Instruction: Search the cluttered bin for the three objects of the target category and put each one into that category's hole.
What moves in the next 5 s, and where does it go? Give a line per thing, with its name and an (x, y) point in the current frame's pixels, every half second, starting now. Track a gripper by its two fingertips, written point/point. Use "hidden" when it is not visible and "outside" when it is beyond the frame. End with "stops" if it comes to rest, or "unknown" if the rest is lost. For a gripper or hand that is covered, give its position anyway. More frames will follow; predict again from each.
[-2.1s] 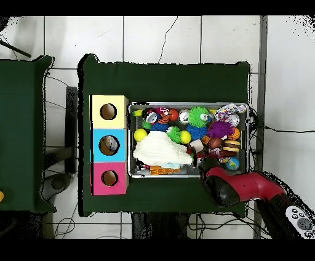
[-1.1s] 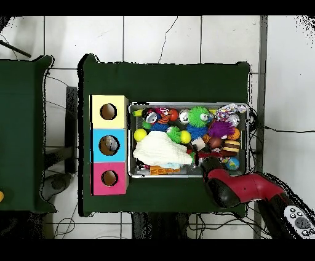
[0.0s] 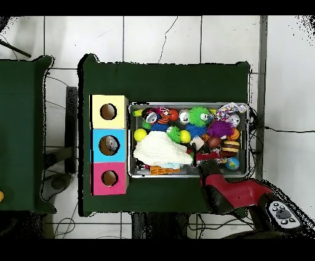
gripper: (197, 143)/(206, 141) (196, 143)/(205, 142) (198, 144)/(207, 144) (198, 157)/(207, 156) (194, 163)/(204, 163) (195, 168)/(204, 168) (197, 162)/(205, 162) (197, 160)/(205, 161) (200, 161)/(202, 161) (202, 160)/(202, 160) (198, 165)/(198, 165)

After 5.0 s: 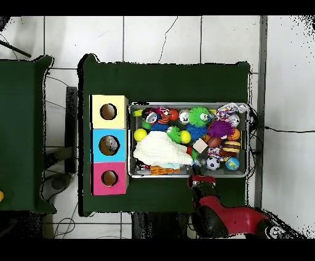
crushed clear plastic bottle with blue label: (196, 166) (198, 176) (197, 181) (194, 188) (193, 196) (192, 200) stops
gripper: (198, 165)/(198, 165) (199, 182)/(199, 182) (200, 186)/(200, 186) (203, 184)/(203, 184) (196, 181)/(196, 181) (172, 172)/(172, 172) (170, 178)/(180, 178) (171, 184)/(181, 184) (172, 191)/(182, 192) (176, 200)/(186, 201) (179, 207)/(189, 208)

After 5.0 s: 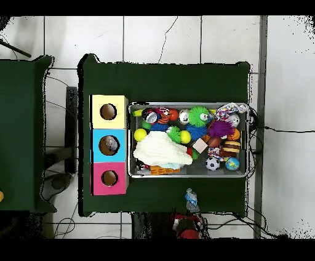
gripper: (179, 207)/(189, 208) (182, 212)/(192, 213) (184, 207)/(193, 208) (185, 206)/(194, 207) (187, 208)/(196, 208) (191, 208)/(200, 209) (190, 211)/(199, 212) (190, 208)/(198, 209) (192, 206)/(200, 207) (190, 206)/(199, 207) (194, 204)/(194, 204)

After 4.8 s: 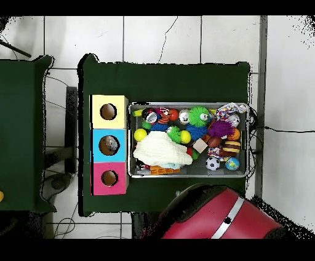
crushed clear plastic bottle with blue label: (187, 197) (186, 197) (189, 194) (197, 190) (199, 190) (199, 190) (195, 187) (180, 179) (158, 175) (155, 174) (154, 175)
gripper: (194, 205)/(194, 205) (194, 204)/(194, 204) (197, 199)/(197, 199) (208, 194)/(208, 194) (211, 195)/(211, 195) (208, 198)/(208, 198) (207, 196)/(207, 196) (188, 186)/(188, 186) (168, 181)/(168, 181) (171, 183)/(171, 183) (167, 184)/(167, 184)

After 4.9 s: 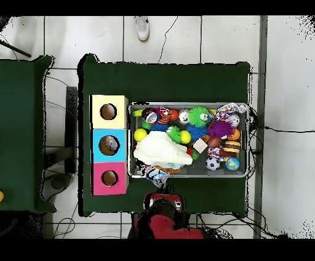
crushed clear plastic bottle with blue label: (155, 175) (153, 176) (150, 178) (145, 180) (143, 173) (140, 165) (138, 160) (138, 158) (136, 156) (131, 153) (123, 149)
gripper: (168, 184)/(168, 184) (165, 184)/(165, 184) (163, 187)/(163, 187) (156, 190)/(156, 190) (153, 181)/(153, 181) (151, 173)/(151, 173) (147, 169)/(147, 169) (147, 169)/(147, 169) (144, 165)/(144, 165) (139, 163)/(139, 163) (131, 158)/(131, 158)

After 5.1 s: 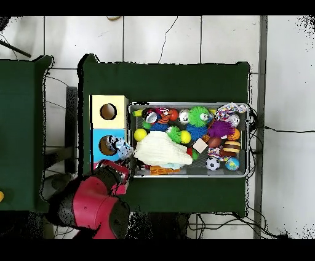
crushed clear plastic bottle with blue label: (121, 148) (120, 145) (122, 146) (120, 146) (119, 145) (121, 144) (117, 143) (113, 143) (111, 142) stops
gripper: (130, 158)/(130, 158) (128, 155)/(128, 155) (130, 155)/(130, 155) (128, 156)/(128, 156) (128, 154)/(128, 154) (130, 154)/(130, 154) (124, 153)/(124, 153) (119, 153)/(119, 153) (115, 151)/(118, 153) (112, 149)/(120, 154) (112, 149)/(120, 154)

